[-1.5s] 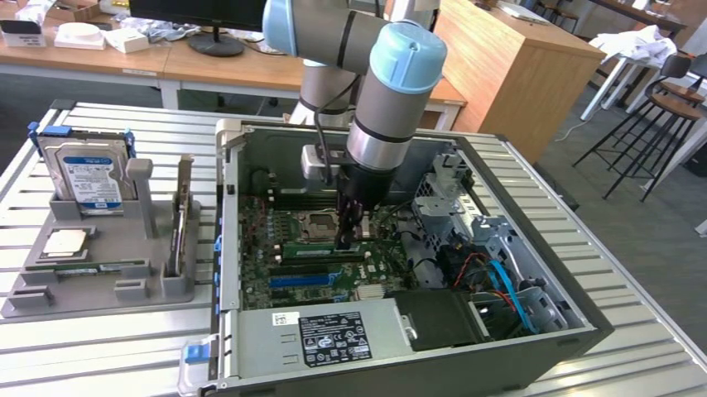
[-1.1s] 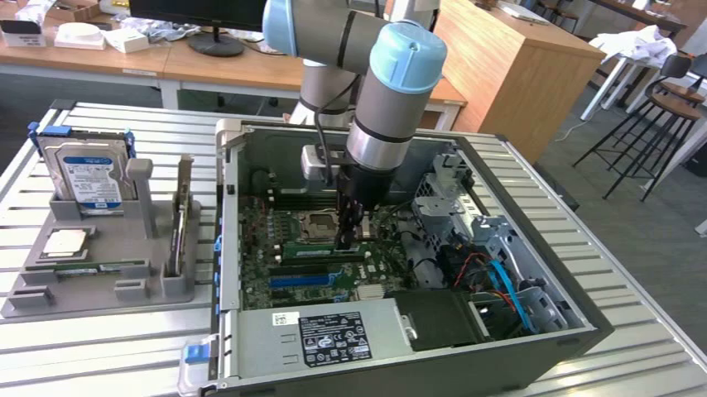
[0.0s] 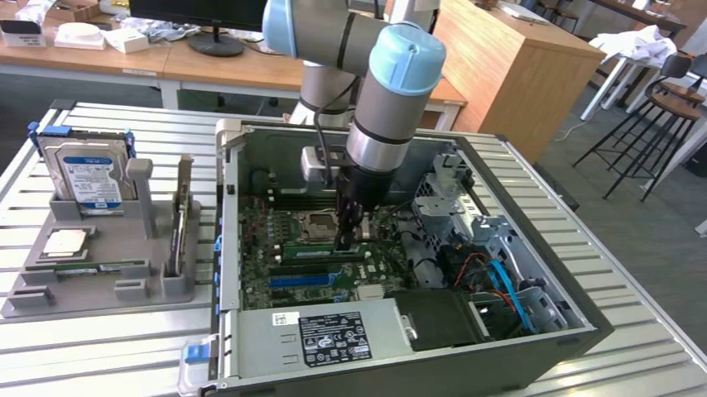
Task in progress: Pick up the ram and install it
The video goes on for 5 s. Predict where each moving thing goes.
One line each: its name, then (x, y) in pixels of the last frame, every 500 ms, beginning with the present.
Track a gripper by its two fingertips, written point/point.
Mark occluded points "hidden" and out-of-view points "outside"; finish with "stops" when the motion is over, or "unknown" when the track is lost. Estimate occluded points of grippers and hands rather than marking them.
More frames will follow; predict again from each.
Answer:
gripper: (340, 246)/(341, 247) (340, 247)/(340, 248) (340, 247)/(340, 248) (339, 244)/(341, 251) (338, 241)/(342, 254) (339, 241)/(342, 254) (340, 236)/(344, 249) (342, 228)/(346, 241) (345, 221)/(348, 234) (347, 213)/(351, 226) (349, 206)/(353, 219)

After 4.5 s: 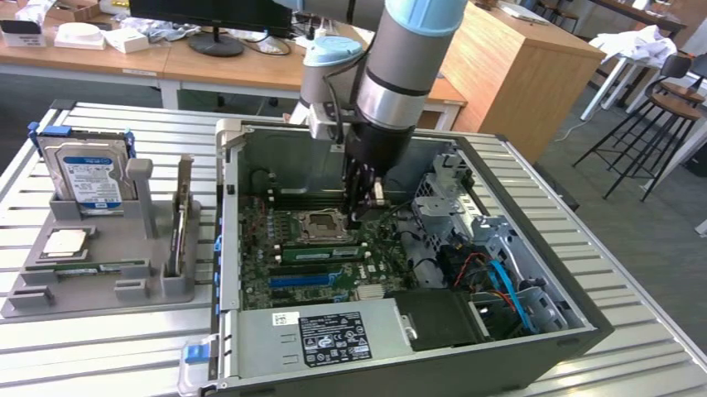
gripper: (347, 213)/(351, 226) (349, 206)/(353, 219) (351, 199)/(355, 213) (353, 193)/(357, 206) (355, 187)/(360, 200) (356, 183)/(361, 196) (357, 180)/(362, 193) (357, 180)/(362, 193) (357, 180)/(362, 193) (358, 182)/(361, 191) (360, 186)/(360, 186)

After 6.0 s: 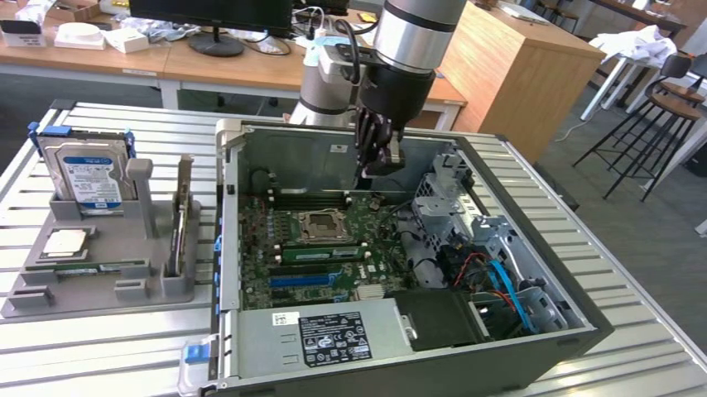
gripper: (360, 186)/(360, 186) (363, 186)/(363, 186) (371, 187)/(371, 187) (374, 187)/(374, 187) (376, 187)/(376, 187) (375, 188)/(375, 188) (374, 192)/(374, 192) (372, 197)/(372, 197) (371, 201)/(371, 201) (369, 205)/(369, 205) (368, 208)/(368, 208)

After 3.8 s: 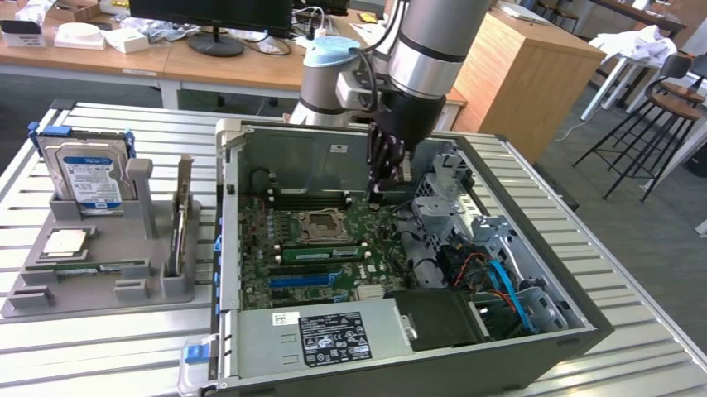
gripper: (371, 199)/(371, 199) (370, 203)/(370, 204) (369, 207)/(369, 207) (368, 210)/(368, 210) (367, 213)/(367, 213) (366, 215)/(366, 215) (365, 217)/(365, 217) (365, 219)/(365, 219) stops

